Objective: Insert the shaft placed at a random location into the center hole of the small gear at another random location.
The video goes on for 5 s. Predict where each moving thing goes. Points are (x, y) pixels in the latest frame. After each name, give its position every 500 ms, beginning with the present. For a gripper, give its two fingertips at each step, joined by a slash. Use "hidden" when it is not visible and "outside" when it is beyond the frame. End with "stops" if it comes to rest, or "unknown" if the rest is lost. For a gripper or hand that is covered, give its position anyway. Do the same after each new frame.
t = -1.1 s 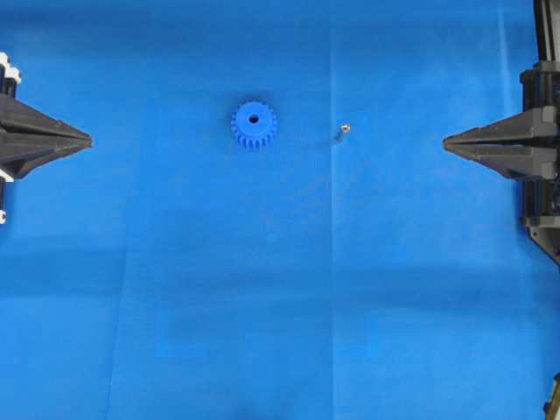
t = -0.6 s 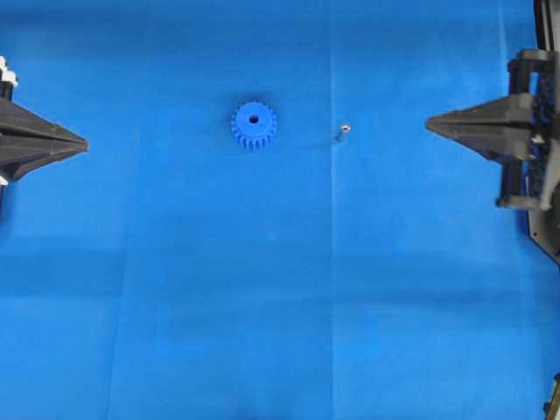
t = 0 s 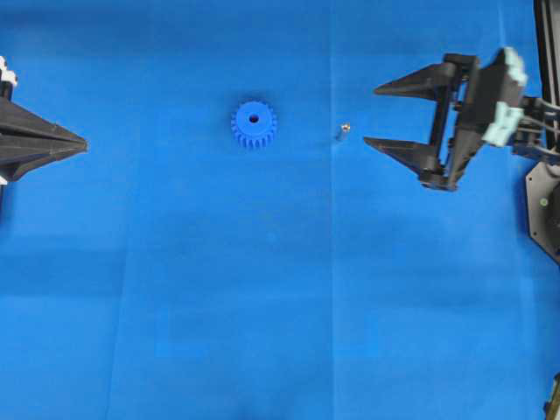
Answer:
small metal shaft: (343, 131) (343, 131) (343, 131) (344, 127) (344, 119) (330, 112) (298, 105) (266, 98) (254, 95) (253, 92) (252, 99)
robot's right gripper: (371, 137)/(384, 92) (348, 140)/(364, 101) (340, 138)/(355, 104) (346, 124)/(348, 120) (344, 113)/(346, 109) (323, 106)/(324, 101) (257, 88)/(259, 84) (253, 88)/(255, 84) (252, 95)/(254, 91) (252, 88)/(254, 84) (249, 94)/(251, 89)

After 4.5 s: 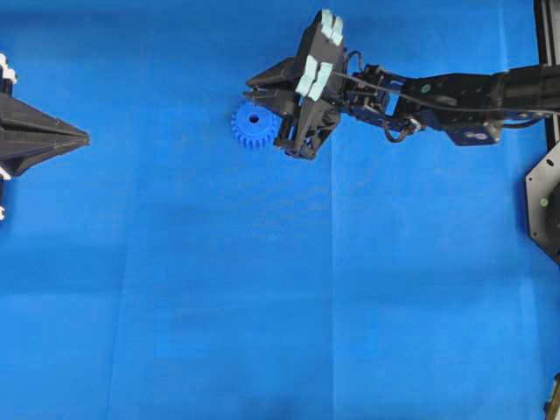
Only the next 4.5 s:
small metal shaft: (253, 91) (252, 99) (251, 107) (252, 112) (253, 116) stops
robot's right gripper: (252, 89)/(254, 85) (249, 93)/(251, 88) (250, 109)/(252, 105) (251, 113)/(253, 109) (250, 115)/(252, 110) (241, 135)/(261, 92) (237, 126)/(257, 81) (241, 108)/(261, 59) (271, 120)/(289, 71) (311, 127)/(328, 78)

